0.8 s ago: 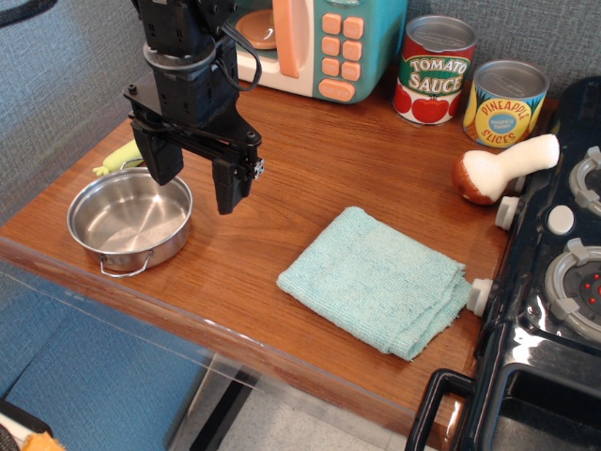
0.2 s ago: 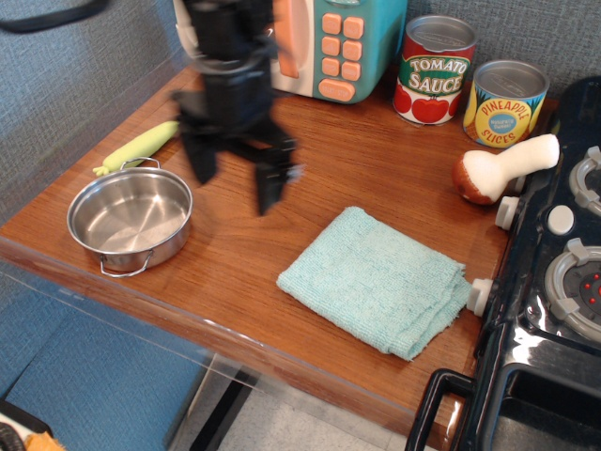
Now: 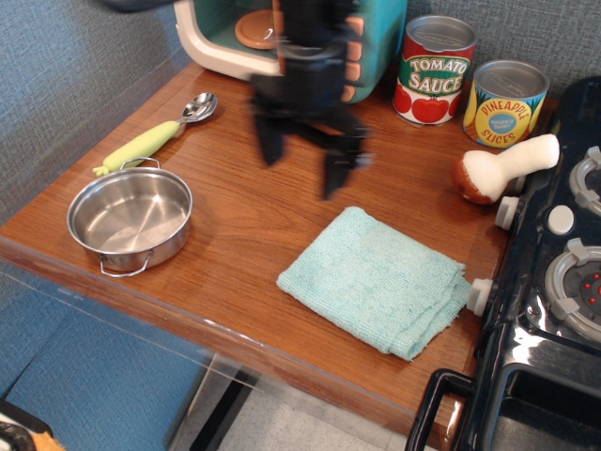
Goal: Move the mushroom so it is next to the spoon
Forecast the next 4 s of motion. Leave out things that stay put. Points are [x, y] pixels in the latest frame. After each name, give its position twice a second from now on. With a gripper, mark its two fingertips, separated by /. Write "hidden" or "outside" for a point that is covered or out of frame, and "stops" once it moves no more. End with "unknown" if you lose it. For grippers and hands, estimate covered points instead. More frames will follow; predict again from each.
brown and white toy mushroom: [501, 169] [501, 169] [498, 173] [479, 175] [460, 178] [399, 131] [269, 117] [230, 116] [254, 136]
black robot gripper: [270, 163]/[329, 196] [422, 135]/[479, 171] [461, 131]/[514, 165] [449, 149]/[496, 179] [438, 167]/[478, 194] [379, 118]/[420, 146] [252, 113]/[290, 133] [208, 108]/[249, 128] [208, 94]/[259, 112]

